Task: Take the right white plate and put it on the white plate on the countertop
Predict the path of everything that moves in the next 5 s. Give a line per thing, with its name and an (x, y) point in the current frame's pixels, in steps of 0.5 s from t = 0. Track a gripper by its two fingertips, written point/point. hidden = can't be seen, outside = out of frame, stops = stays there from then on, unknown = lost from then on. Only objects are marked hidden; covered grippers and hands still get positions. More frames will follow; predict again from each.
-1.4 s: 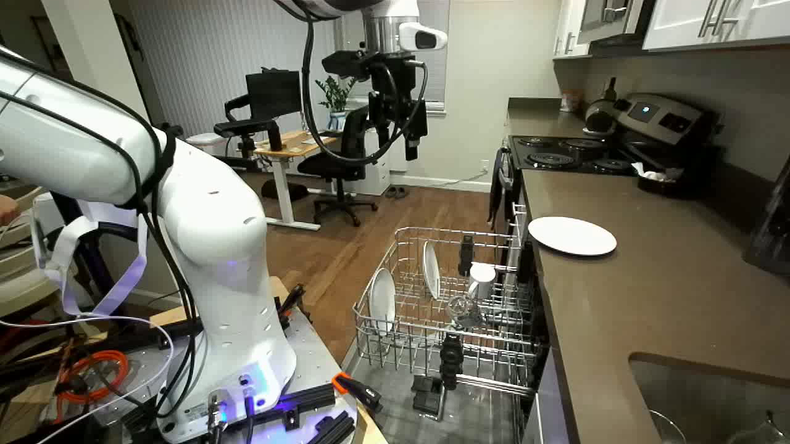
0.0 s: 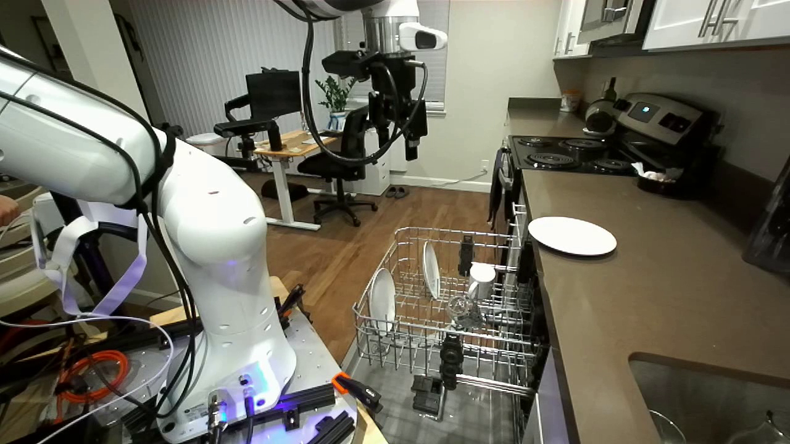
gripper: (411, 160)/(386, 150) (413, 167)/(388, 158) (399, 192)/(372, 186) (394, 219)/(367, 214) (401, 241)/(373, 235) (397, 259)/(370, 251) (399, 262)/(372, 255) (399, 285)/(373, 276) (394, 292)/(375, 284) (386, 291)/(379, 288) (393, 291)/(377, 284)

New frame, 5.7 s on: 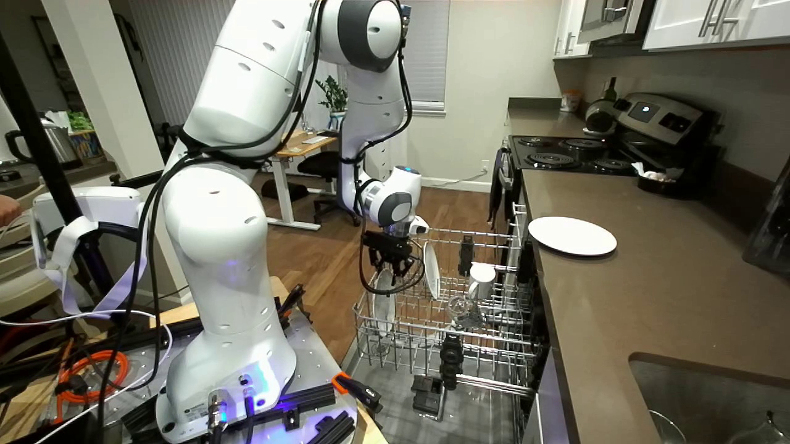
white plate: (384, 302) (383, 305) (382, 306) (381, 296) (388, 277) (404, 253) (430, 231) (458, 212) (486, 204) (509, 206) (530, 213)
gripper: (393, 285)/(379, 279) (383, 282)/(381, 281) (380, 283)/(378, 282) (380, 271)/(378, 270) (381, 253)/(379, 252) (394, 231)/(392, 231) (413, 213)/(411, 213) (436, 196)/(434, 197) (464, 190)/(463, 191) (483, 190)/(481, 192) (505, 198)/(503, 199)

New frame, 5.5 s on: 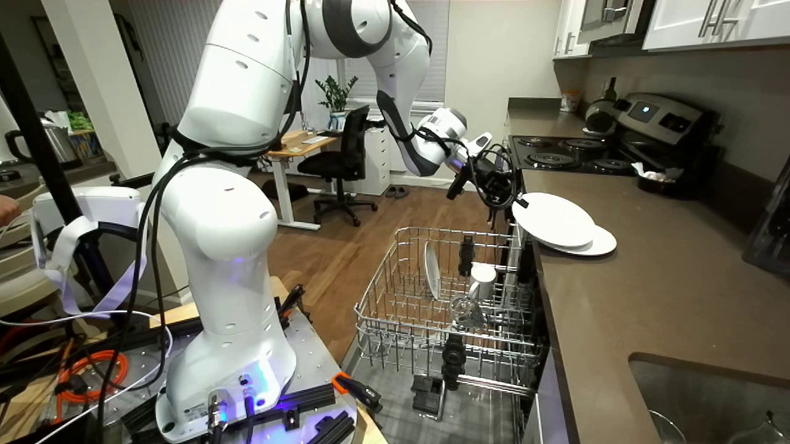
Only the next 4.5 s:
white plate: (553, 220) (564, 223) (575, 227) (585, 231) (582, 230) (579, 229) stops
gripper: (527, 206)/(526, 208) (541, 209)/(540, 210) (556, 213)/(555, 215) (563, 214)/(555, 221) (567, 206)/(549, 221) (569, 206)/(548, 221) (572, 207)/(548, 220) (569, 208)/(543, 218) (562, 202)/(536, 212) (532, 207)/(505, 212)

